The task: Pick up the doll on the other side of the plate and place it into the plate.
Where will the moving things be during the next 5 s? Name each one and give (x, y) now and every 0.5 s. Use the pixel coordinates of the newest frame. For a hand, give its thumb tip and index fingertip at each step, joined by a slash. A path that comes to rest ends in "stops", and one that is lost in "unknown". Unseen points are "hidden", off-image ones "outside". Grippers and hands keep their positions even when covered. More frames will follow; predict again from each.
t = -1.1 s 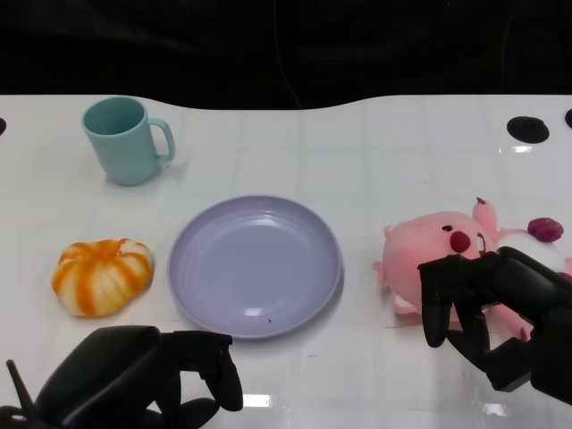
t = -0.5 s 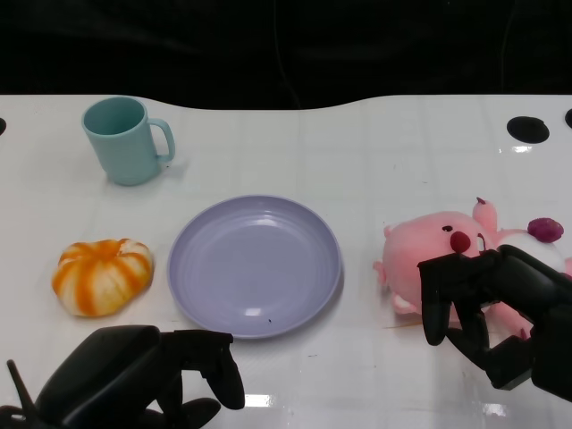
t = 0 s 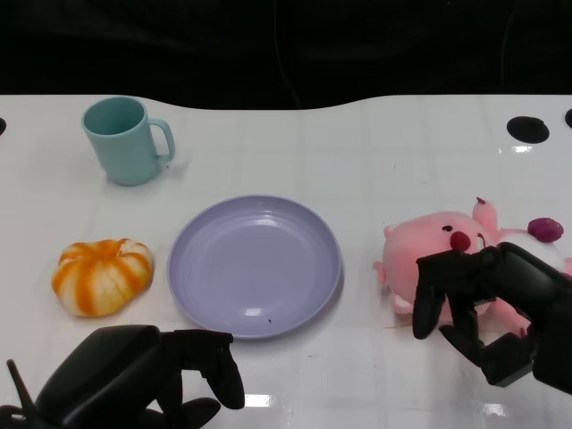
pink plush doll: (476, 266) (476, 266) (476, 266) (476, 265) (474, 263) (467, 257) (459, 260) (441, 250) (414, 226) (340, 195) (280, 206)
left robot hand: (218, 403)/(239, 407) (217, 404)/(237, 407) (216, 405)/(236, 407) (217, 405)/(237, 408) (220, 405)/(241, 408) (221, 404)/(241, 408) (221, 403)/(241, 407) (222, 404)/(242, 407) (224, 407)/(243, 409) (228, 409)/(248, 412) (237, 412)/(256, 415)
right robot hand: (441, 328)/(420, 337) (451, 316)/(420, 275) (461, 304)/(421, 213) (455, 295)/(418, 193) (440, 288)/(412, 201) (422, 270)/(407, 203) (409, 262)/(398, 211) (392, 258)/(379, 204) (371, 247)/(356, 184) (307, 223)/(289, 153) (250, 236)/(223, 170)

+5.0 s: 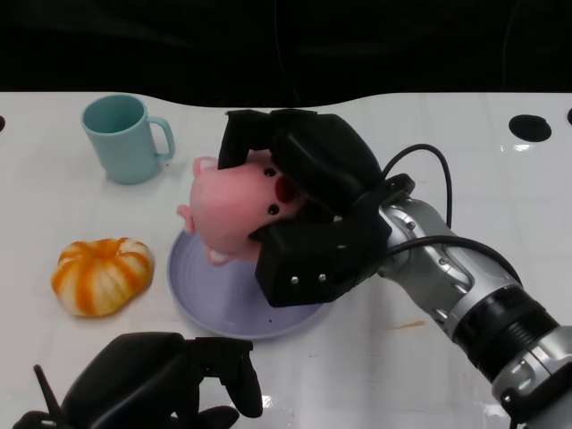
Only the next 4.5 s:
pink plush doll: (280, 206) (265, 228) (260, 238) stops
left robot hand: (237, 412)/(256, 415) (240, 408)/(259, 414) (240, 407)/(259, 414) (239, 406)/(259, 412) (237, 406)/(257, 410) (235, 402)/(255, 407) (231, 397)/(252, 404) (225, 396)/(246, 403) (222, 405)/(241, 411) (222, 407)/(241, 411)
right robot hand: (250, 236)/(223, 170) (240, 262)/(191, 181) (234, 257)/(183, 155) (254, 254)/(196, 140) (327, 283)/(272, 158) (381, 308)/(332, 211) (417, 324)/(377, 279) (449, 336)/(435, 351) (445, 348)/(434, 363) (444, 347)/(432, 363)

